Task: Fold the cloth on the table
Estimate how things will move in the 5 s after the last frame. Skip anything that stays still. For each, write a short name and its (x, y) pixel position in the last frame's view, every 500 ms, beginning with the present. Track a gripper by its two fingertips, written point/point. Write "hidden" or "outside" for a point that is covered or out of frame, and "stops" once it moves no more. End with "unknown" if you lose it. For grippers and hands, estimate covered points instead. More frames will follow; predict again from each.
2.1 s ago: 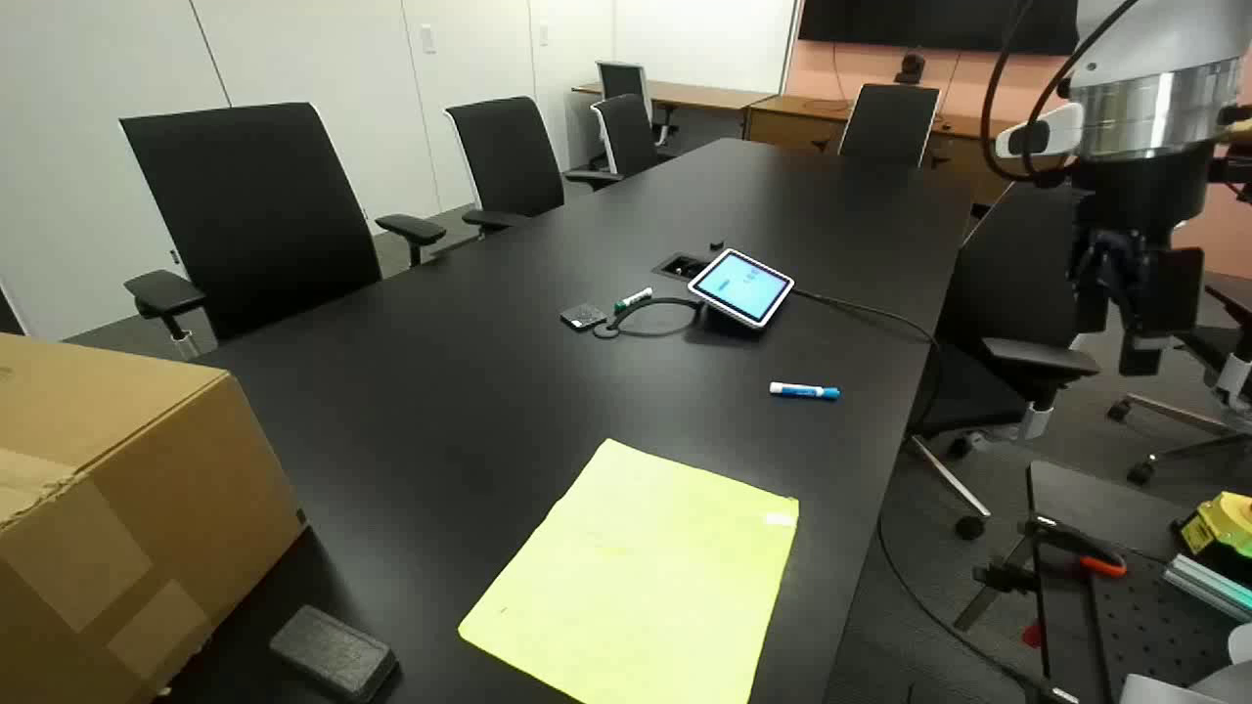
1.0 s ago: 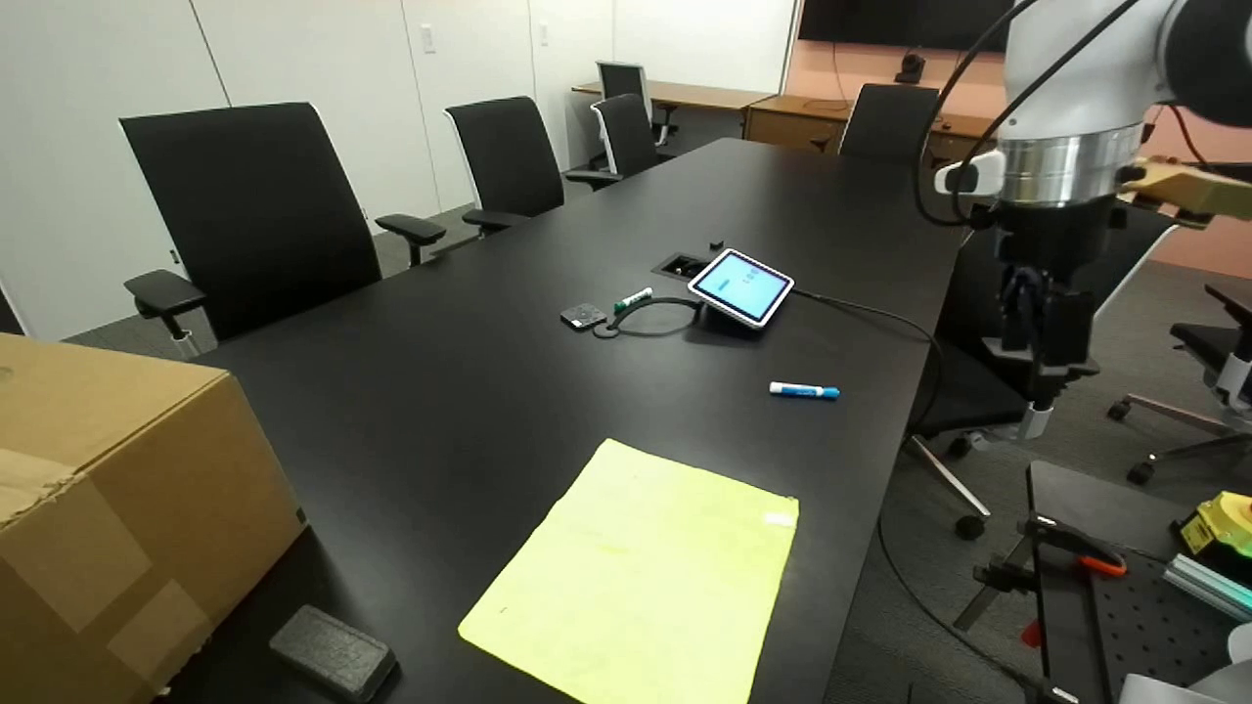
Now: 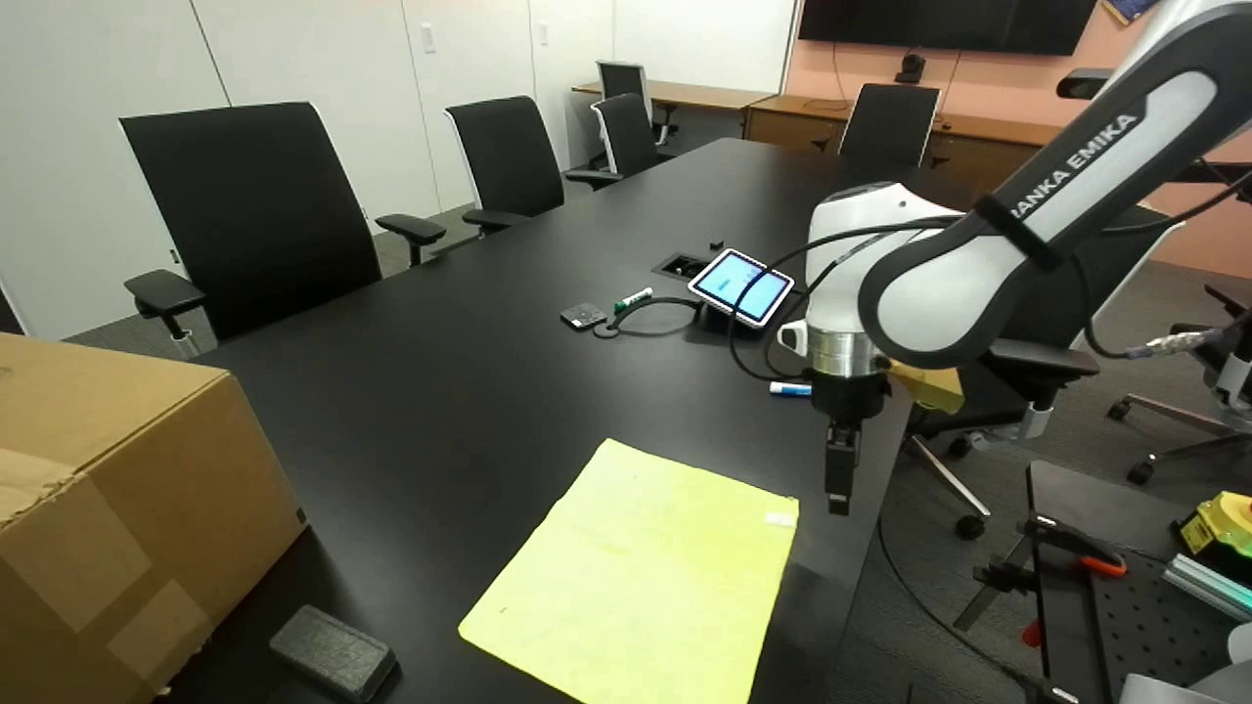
yellow cloth: (646, 581) (646, 581) (646, 581) (646, 581) (646, 581) (646, 581) (650, 581) (659, 578) (668, 573) stops
gripper: (846, 467)/(841, 510) (812, 497)/(801, 538) (803, 507)/(782, 544) (801, 497)/(771, 531) (800, 500)/(765, 531) (796, 503)/(760, 530) (783, 508)/(762, 524) (773, 512)/(768, 517) (783, 505)/(778, 510) (787, 492)/(783, 497) (763, 464)/(758, 469)

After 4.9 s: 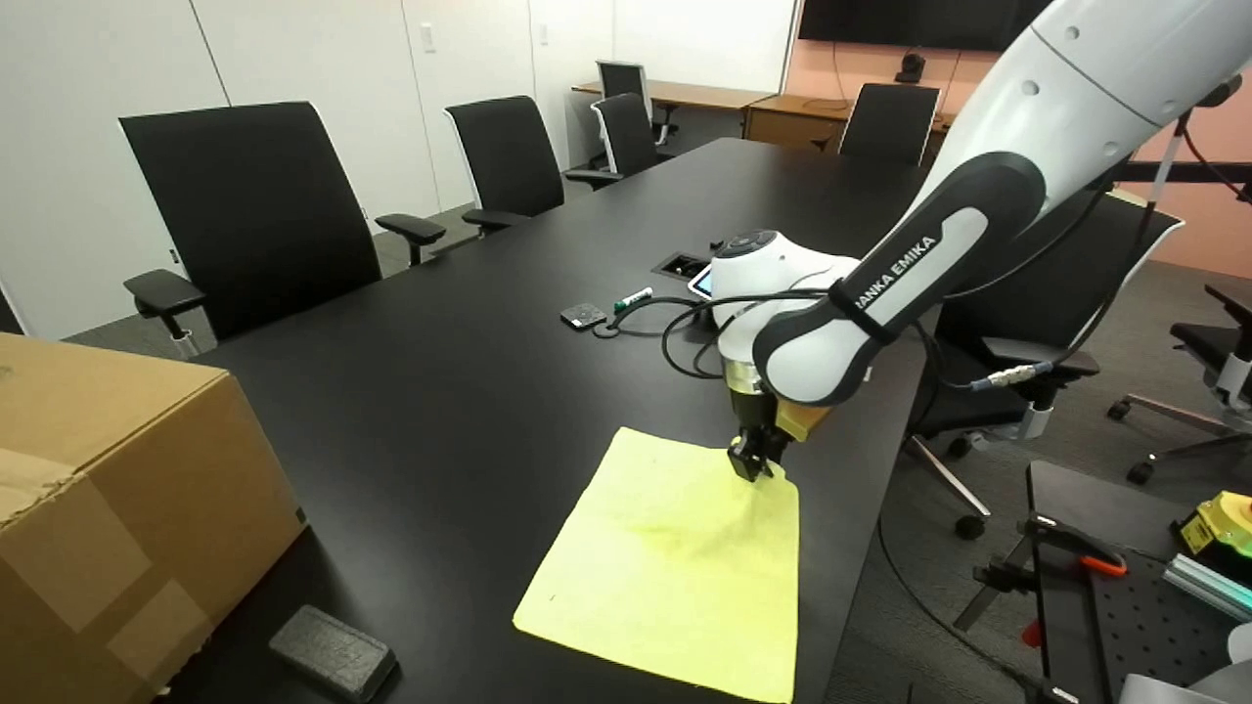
yellow cloth: (675, 567) (668, 562) (659, 555) (656, 555) (657, 559) (669, 578) (678, 591) stops
gripper: (772, 472)/(767, 477) (739, 445)/(734, 450) (710, 433)/(705, 437) (690, 428)/(684, 432) (706, 463)/(703, 470) (770, 519)/(772, 527) (765, 563)/(768, 573) (741, 604)/(744, 617) (739, 582)/(755, 638) (721, 561)/(736, 640) (677, 548)/(670, 623)

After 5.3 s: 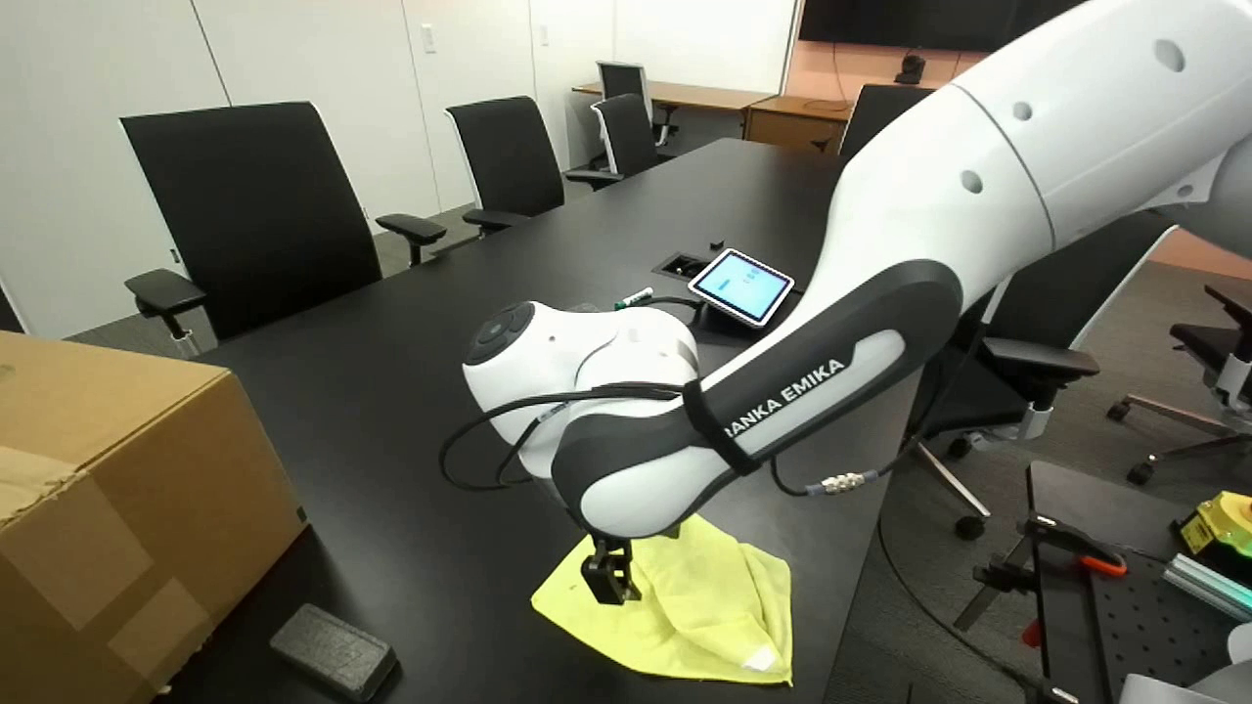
gripper: (650, 524)/(636, 593) (620, 478)/(598, 536) (621, 471)/(597, 522) (616, 478)/(593, 528) (610, 473)/(586, 520) (607, 472)/(582, 516) (609, 483)/(585, 528) (628, 480)/(607, 526) (647, 491)/(628, 539) (652, 496)/(633, 545) (651, 512)/(638, 551)

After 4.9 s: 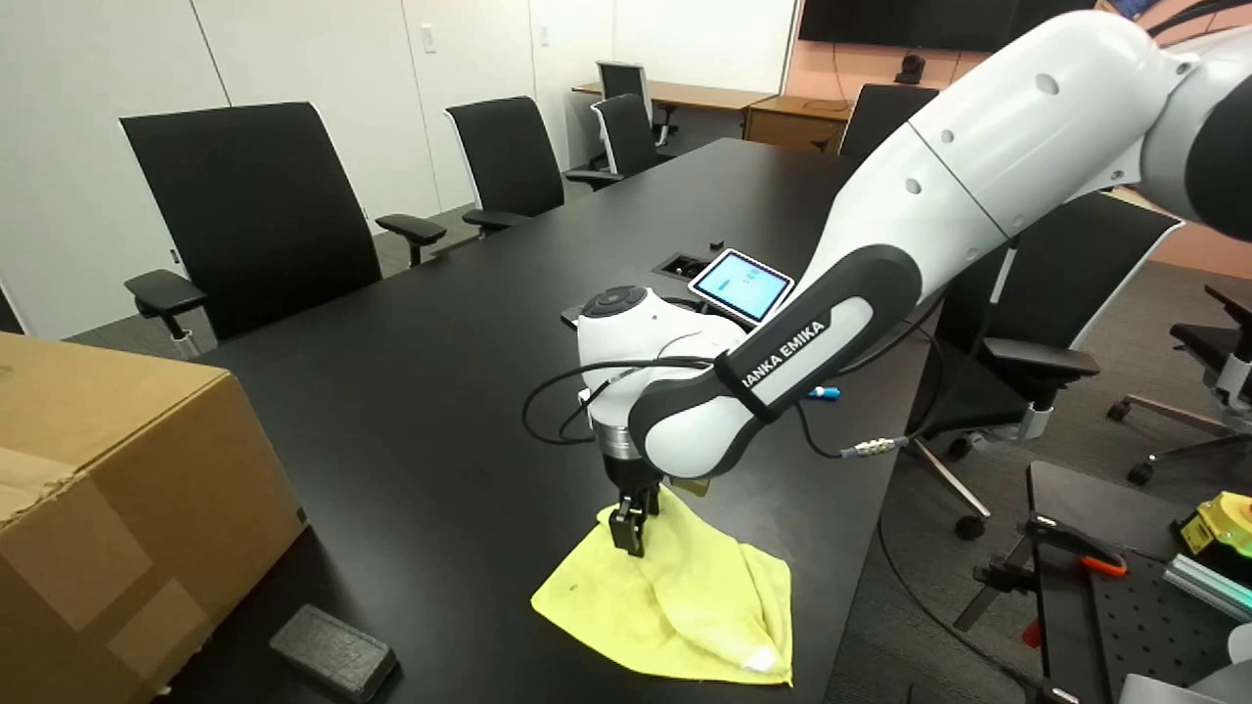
yellow cloth: (675, 594) (675, 594) (675, 594) (675, 595) (674, 596) (673, 598) (671, 598) (652, 598) (645, 623) (644, 644) (655, 646)
gripper: (651, 511)/(637, 551) (651, 518)/(640, 551) (649, 516)/(640, 545) (655, 522)/(646, 550) (657, 526)/(650, 549) (656, 535)/(654, 540) (655, 534)/(653, 538) (626, 520)/(625, 522) (605, 569)/(604, 572) (608, 676)/(608, 681) (627, 669)/outside

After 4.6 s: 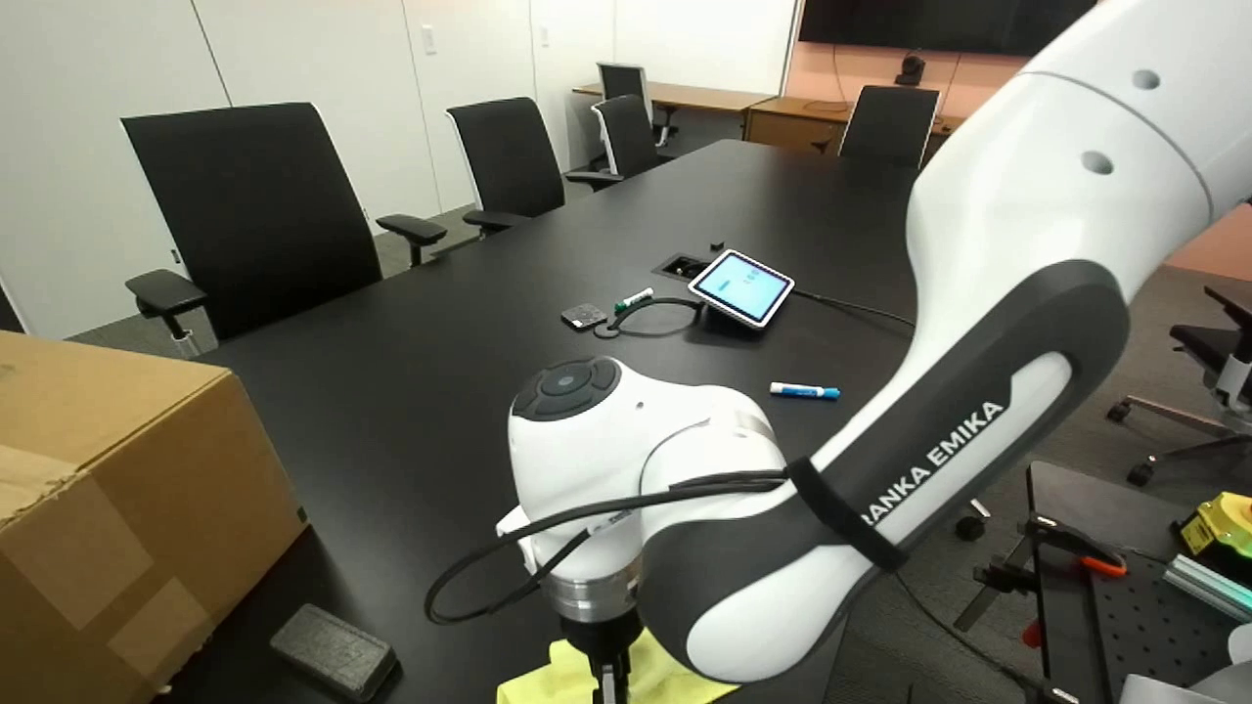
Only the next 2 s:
gripper: (614, 686)/(615, 693) (630, 653)/outside (677, 508)/(681, 574) (810, 423)/(820, 474) (914, 353)/(930, 395)

